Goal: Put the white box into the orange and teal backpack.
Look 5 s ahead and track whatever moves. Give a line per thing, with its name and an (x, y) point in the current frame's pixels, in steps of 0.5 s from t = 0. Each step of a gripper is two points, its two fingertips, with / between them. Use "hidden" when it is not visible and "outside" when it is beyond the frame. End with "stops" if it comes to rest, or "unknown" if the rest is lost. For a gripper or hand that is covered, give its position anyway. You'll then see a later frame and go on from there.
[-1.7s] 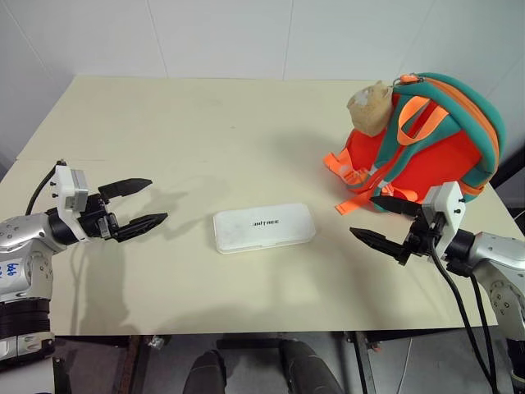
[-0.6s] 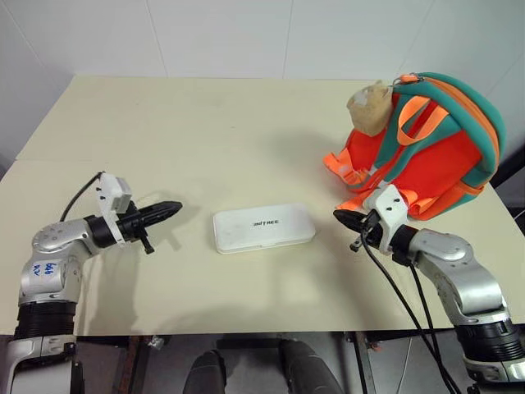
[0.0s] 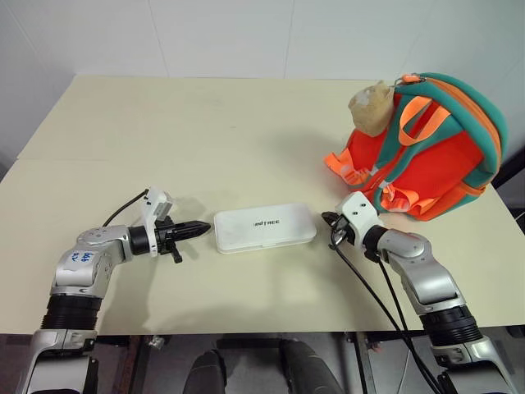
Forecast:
white box: (264, 227) (264, 236) (264, 244) (260, 246) (256, 246) (262, 253) (262, 254) stops
left gripper: (210, 224)/(211, 227) (205, 224)/(211, 234) (200, 223)/(211, 241) (200, 224)/(208, 239) (206, 234)/(206, 237) (208, 252)/(208, 255) (203, 243)/(204, 246) (185, 210)/(194, 219) (189, 219)/(199, 228) (199, 241)/(204, 241) (212, 249)/(217, 248)
right gripper: (322, 213)/(321, 216) (320, 227)/(319, 230) (317, 241)/(317, 243) (313, 248)/(313, 250) (309, 250)/(308, 253) (315, 247)/(315, 250) (327, 243)/(326, 246) (362, 218)/(352, 234) (362, 216)/(343, 247) (349, 217)/(331, 248) (340, 215)/(324, 246)

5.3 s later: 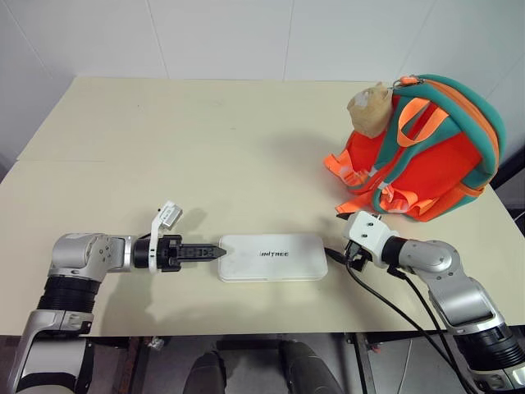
white box: (272, 258) (272, 258) (269, 256) (267, 254) (266, 244) (258, 228) (255, 223) (250, 220) (245, 218) (223, 198) (200, 179)
orange and teal backpack: (425, 147) (425, 147) (425, 147) (425, 147) (425, 147) (425, 147) (425, 147) (425, 147) (422, 143) (386, 171) (351, 199)
tan plush keychain: (370, 108) (370, 108) (370, 108) (370, 108) (370, 108) (370, 108) (370, 108) (370, 108) (365, 104) (326, 153) (287, 201)
left gripper: (220, 254)/(227, 252) (220, 257)/(227, 257) (229, 255)/(237, 252) (235, 253)/(244, 248) (235, 243)/(242, 237) (228, 229)/(232, 222) (226, 224)/(230, 218) (221, 222)/(225, 216) (217, 221)/(221, 214) (196, 201)/(199, 195) (174, 182)/(176, 175)
right gripper: (336, 215)/(322, 247) (333, 215)/(321, 247) (331, 215)/(318, 247) (330, 214)/(318, 246) (342, 205)/(320, 233) (388, 183)/(354, 202) (404, 155)/(366, 167) (393, 144)/(357, 152) (365, 143)/(358, 148) (345, 202)/(340, 207) (324, 262)/(321, 267)

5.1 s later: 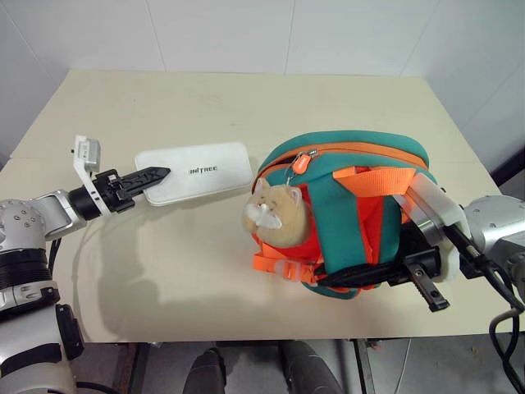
white box: (194, 173) (194, 165) (206, 169) (217, 173) (276, 184) hidden hidden hidden hidden hidden hidden
orange and teal backpack: (341, 207) (340, 196) (340, 197) (340, 198) (341, 198) (339, 198) (337, 197) (336, 194) (337, 189) (337, 185) (335, 184)
tan plush keychain: (276, 214) (282, 201) (285, 206) (288, 210) (285, 211) (282, 210) (284, 208) (285, 204) (285, 196) (274, 192) (255, 186)
left gripper: (168, 176)/(171, 170) (165, 164)/(166, 165) (174, 160)/(176, 171) (184, 156)/(186, 177) (245, 165)/(244, 186) (285, 178)/(281, 196) (272, 153)/(272, 187) (269, 154)/(275, 197) (280, 175)/(291, 219) (273, 184)/(281, 213) (257, 188)/(260, 203)
right gripper: (319, 277)/(317, 282) (317, 253)/(315, 258) (319, 253)/(317, 257) (321, 252)/(319, 256) (317, 249)/(315, 253) (314, 247)/(311, 251) (311, 244)/(309, 248) (308, 237)/(306, 241) (304, 226)/(301, 230) (309, 211)/(306, 216) (317, 202)/(313, 207)

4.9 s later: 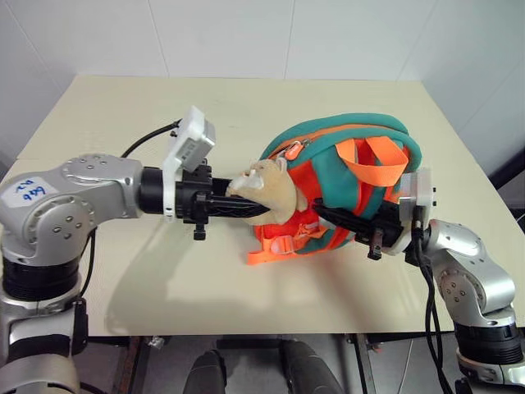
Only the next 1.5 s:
tan plush keychain: (265, 193) (227, 167) (226, 199) (229, 232)
left gripper: (267, 194)/(271, 209) (230, 171)/(232, 185) (229, 201)/(229, 213) (233, 231)/(231, 243)

